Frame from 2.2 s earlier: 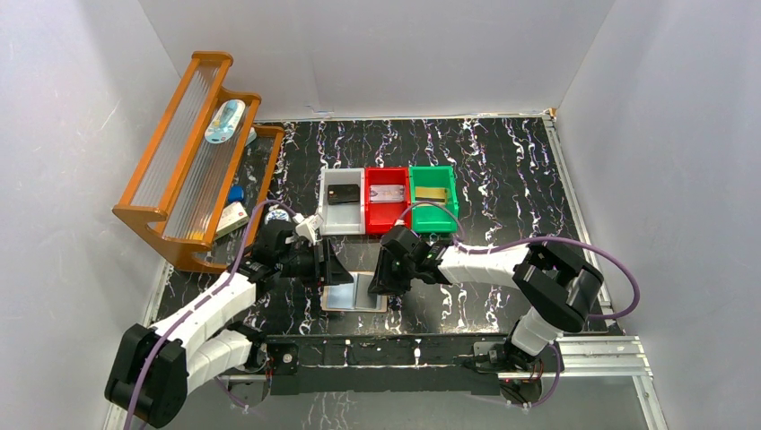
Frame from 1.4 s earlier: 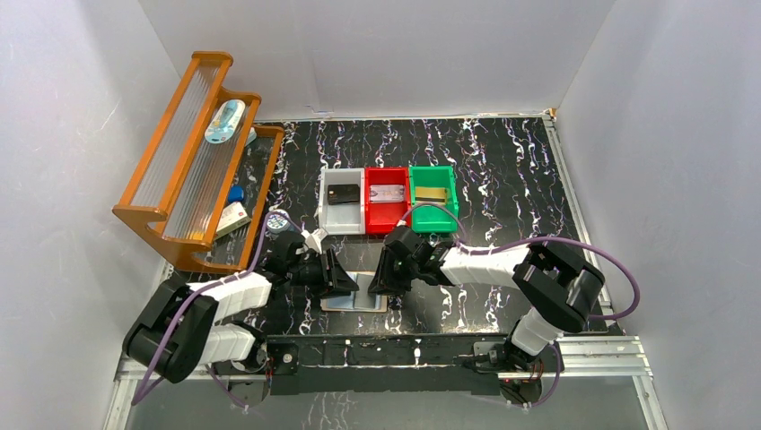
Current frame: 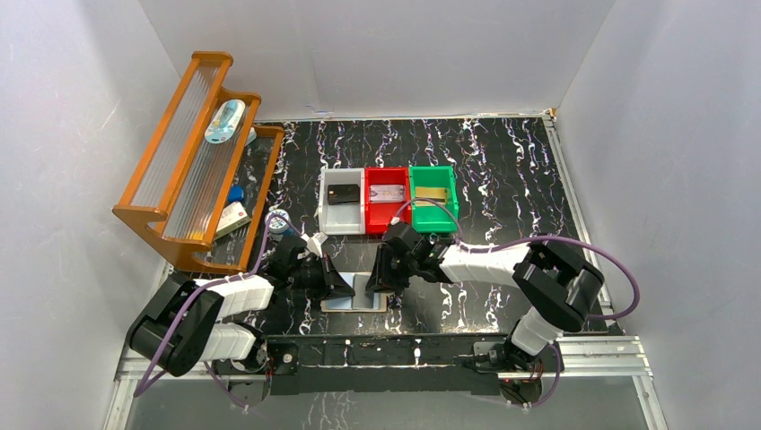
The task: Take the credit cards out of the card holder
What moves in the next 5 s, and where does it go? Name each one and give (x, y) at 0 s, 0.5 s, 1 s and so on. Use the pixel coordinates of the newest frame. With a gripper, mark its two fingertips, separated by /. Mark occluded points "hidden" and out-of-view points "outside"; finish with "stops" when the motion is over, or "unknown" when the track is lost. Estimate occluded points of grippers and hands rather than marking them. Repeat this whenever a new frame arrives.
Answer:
black credit card: (370, 292) (368, 292) (367, 291) (367, 291) (367, 291) (366, 290) (363, 289) (361, 289) (363, 290) (360, 289) (352, 289)

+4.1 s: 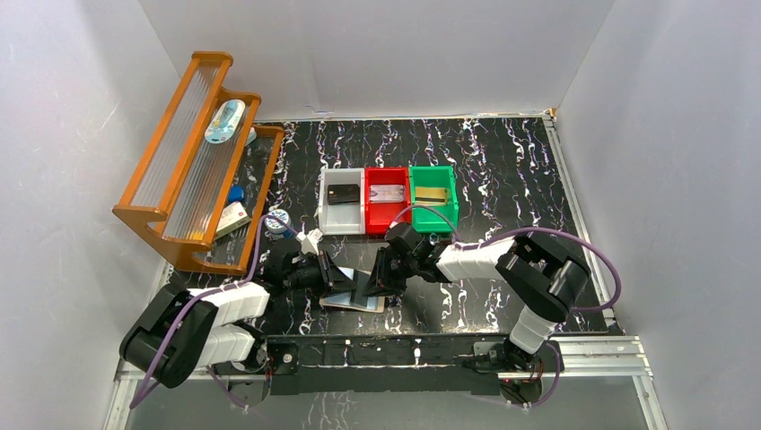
black credit card: (364, 290) (358, 289) (352, 289) (352, 289) (351, 288) (345, 280) (338, 268) (348, 263) (357, 264) (356, 264) (350, 251)
robot's left gripper: (356, 287)/(358, 286) (352, 288)/(352, 287) (349, 289)/(350, 288) (349, 288)/(351, 288) (353, 290)/(355, 289) (342, 278)/(343, 278) (337, 270)/(338, 270) (350, 264)/(351, 264) (356, 266)/(356, 266) (358, 268)/(359, 268) (344, 247)/(345, 247)
robot's right gripper: (364, 292)/(369, 294) (364, 292)/(369, 293) (364, 291)/(369, 292) (361, 291)/(366, 292) (361, 291)/(365, 292) (363, 288)/(368, 290) (363, 274)/(374, 276) (362, 261)/(375, 264) (361, 257)/(364, 258) (361, 260)/(362, 260) (367, 263)/(376, 267)

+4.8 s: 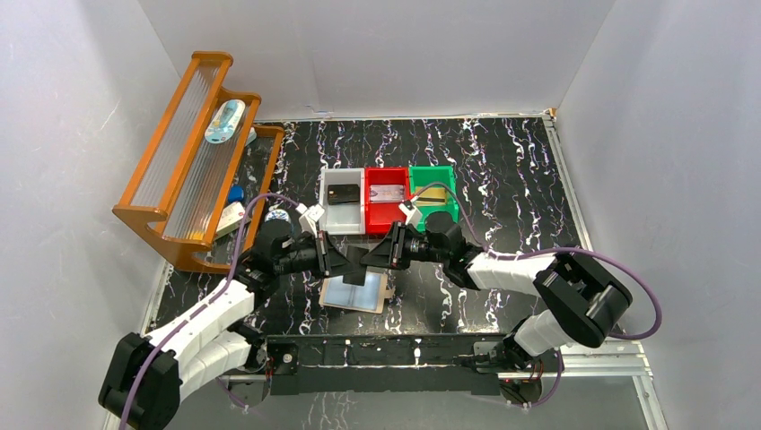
black credit card: (356, 265) (345, 237) (338, 211) (345, 198) stops
robot's left gripper: (358, 267)/(358, 267) (338, 234)/(339, 234) (338, 203)/(338, 204) (342, 187)/(342, 189) (339, 185)/(340, 186) (340, 188)/(341, 189) (342, 188)/(343, 192) (339, 184)/(343, 194) (336, 179)/(344, 198) (334, 174)/(344, 199) (308, 160)/(338, 183)
robot's right gripper: (361, 260)/(363, 261) (370, 264)/(379, 268) (375, 264)/(385, 267) (385, 255)/(396, 259) (394, 249)/(406, 255) (396, 251)/(409, 257) (396, 253)/(409, 260) (395, 254)/(408, 261) (395, 254)/(408, 261) (395, 258)/(408, 265) (389, 257)/(404, 264)

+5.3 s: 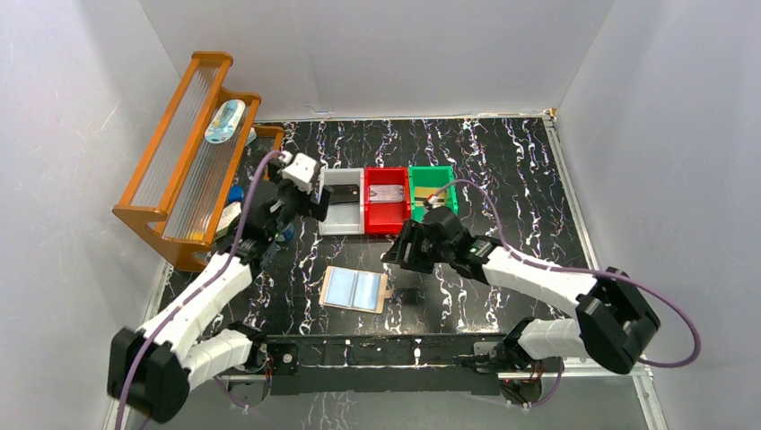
tan card holder with clear sleeves: (353, 290) (353, 290) (354, 290) (382, 287) (383, 287) (384, 287) (383, 287) (382, 287) (378, 290) (387, 289) (393, 288)
robot's left gripper: (297, 172)/(331, 190) (266, 229)/(302, 224) (262, 242)/(297, 235) (269, 245)/(303, 239) (269, 245)/(303, 239) (270, 247)/(305, 241) (270, 248)/(305, 242) (273, 250)/(307, 244) (276, 251)/(310, 246) (281, 253)/(314, 248) (284, 251)/(317, 248)
robot's right gripper: (383, 259)/(400, 265) (350, 277)/(369, 276) (358, 288)/(370, 286) (385, 282)/(396, 279) (357, 284)/(383, 279) (355, 289)/(381, 284) (363, 287)/(379, 285) (364, 284)/(376, 284) (365, 287)/(374, 288) (373, 282)/(392, 283) (390, 268)/(413, 270)

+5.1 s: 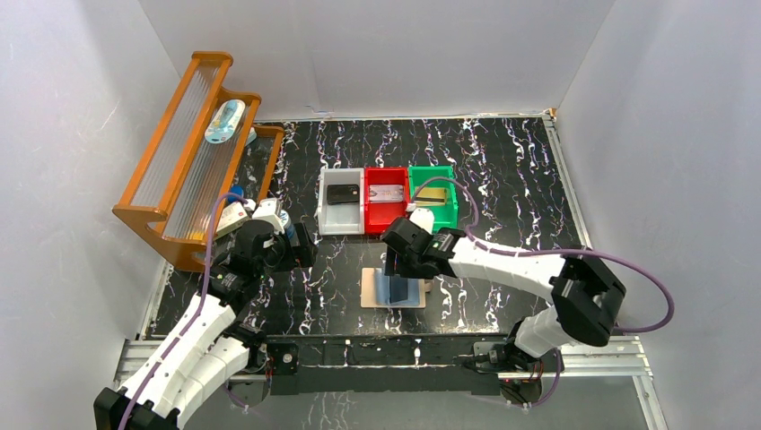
robot's left gripper: (284, 251)/(317, 248) (288, 251)/(320, 248) (291, 246)/(323, 244) (332, 243)/(352, 241) (364, 264)/(379, 262) (375, 270)/(388, 268) (381, 285)/(391, 283) (384, 289)/(392, 287) stops
robot's right gripper: (389, 270)/(413, 272) (383, 270)/(404, 272) (385, 273)/(408, 276) (396, 262)/(413, 267) (402, 278)/(413, 281) (403, 283)/(413, 286) stops

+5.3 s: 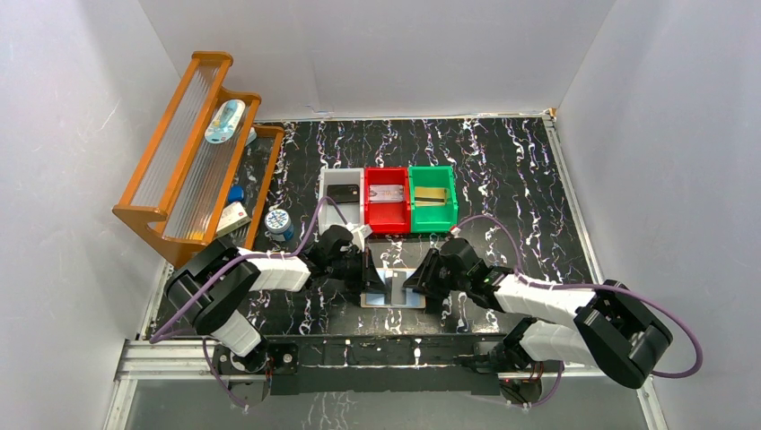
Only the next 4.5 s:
black credit card: (395, 287) (394, 287) (392, 287) (390, 286) (388, 285) (381, 279) (366, 266) (343, 247) (339, 218) (342, 206)
robot's left gripper: (386, 290)/(387, 290) (385, 290)/(386, 290) (385, 290)/(387, 290) (387, 289)/(392, 288) (391, 288)/(392, 288) (384, 284)/(385, 283) (375, 277)/(376, 277) (359, 262)/(361, 262) (340, 230)/(341, 231) (330, 199)/(330, 200)

